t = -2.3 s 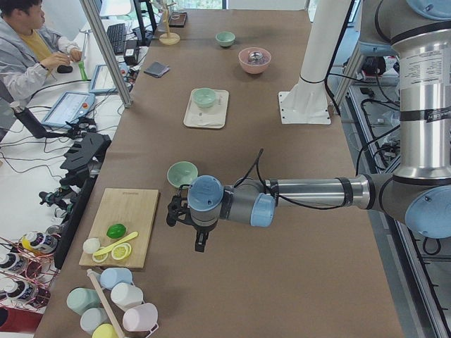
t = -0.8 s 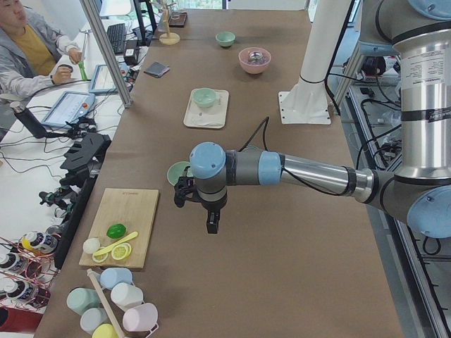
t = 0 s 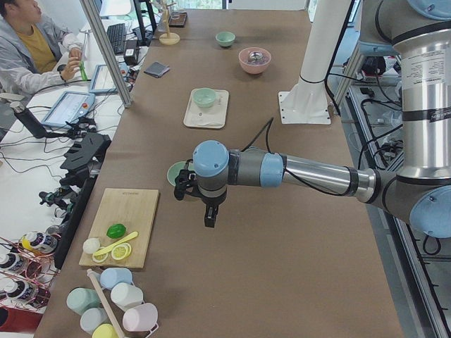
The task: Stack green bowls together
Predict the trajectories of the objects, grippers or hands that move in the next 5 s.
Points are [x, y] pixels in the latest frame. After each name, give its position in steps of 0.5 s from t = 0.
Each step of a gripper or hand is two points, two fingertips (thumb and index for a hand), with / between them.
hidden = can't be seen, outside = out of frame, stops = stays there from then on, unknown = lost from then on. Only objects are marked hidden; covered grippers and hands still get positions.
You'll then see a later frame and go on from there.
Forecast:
green bowl: [225, 39] [225, 39] [225, 39] [225, 39] [225, 39] [225, 39] [219, 40] [212, 41] [207, 51] [202, 67] [202, 78]
hand on the left: [74, 61]/[80, 60] [77, 63]/[83, 62] [78, 63]/[85, 62] [78, 63]/[85, 62] [79, 65]/[86, 65] stops
robot's left gripper: [212, 222]/[217, 197] [212, 224]/[217, 199] [212, 224]/[218, 199] [212, 224]/[217, 199] [212, 224]/[218, 199] [213, 223]/[218, 198] [215, 220]/[218, 195] [215, 214]/[217, 190] [210, 200]/[211, 178] [205, 201]/[207, 181] [202, 201]/[203, 181]
robot's right gripper: [230, 2]/outside [228, 8]/[226, 4] [218, 23]/[216, 19] [218, 31]/[216, 27] [220, 34]/[218, 31] [223, 36]/[221, 33] [224, 35]/[224, 35] [215, 36]/[215, 35] [200, 45]/[200, 45] [200, 63]/[200, 63] [203, 76]/[203, 76]

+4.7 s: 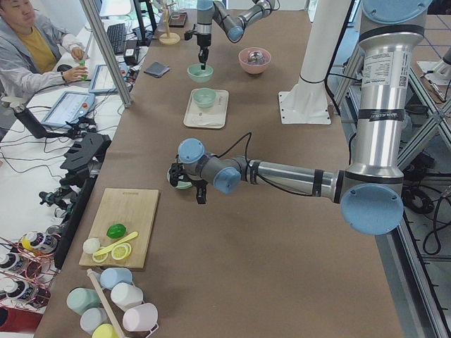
green bowl: [200, 73] [202, 81] [204, 87] [204, 89] [204, 90] [204, 92] stops
green bowl: [183, 175] [183, 175] [183, 175] [183, 175] [183, 175] [183, 175] [183, 175] [183, 174] [183, 172] [190, 137] [198, 102]
robot's left gripper: [204, 201]/[205, 181] [201, 200]/[203, 181] [201, 200]/[203, 180] [201, 200]/[203, 180] [197, 199]/[199, 180] [191, 192]/[192, 174] [186, 193]/[187, 177] [187, 194]/[187, 182] [186, 185]/[186, 184] [183, 152]/[183, 151] [200, 110]/[200, 109]
robot's right gripper: [202, 69]/[202, 68] [204, 80]/[204, 79] [207, 83]/[207, 83] [207, 84]/[207, 83] [206, 85]/[206, 85] [201, 78]/[205, 74] [202, 65]/[207, 61] [203, 64]/[208, 59] [204, 62]/[209, 58] [206, 47]/[209, 43] [210, 32]/[211, 28]

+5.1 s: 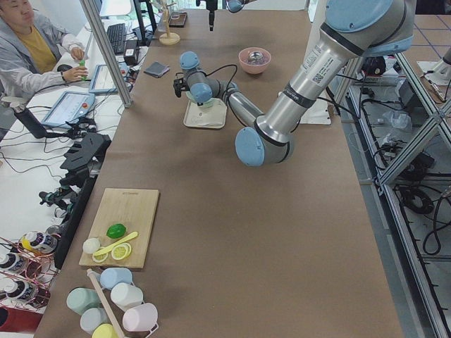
robot's left gripper: [201, 107]/[201, 106] [205, 100]/[205, 99] [206, 97]/[206, 97] [204, 102]/[204, 97] [198, 110]/[197, 96] [192, 154]/[198, 137] [195, 214]/[207, 195] [205, 237]/[214, 215] [205, 245]/[215, 222] [209, 247]/[217, 224] [211, 245]/[220, 222]
robot's right gripper: [211, 31]/[212, 27] [211, 29]/[212, 25] [212, 29]/[212, 25] [212, 29]/[212, 25] [211, 29]/[212, 25] [211, 27]/[211, 23] [214, 23]/[214, 18] [219, 17]/[217, 12] [220, 14]/[219, 9] stops

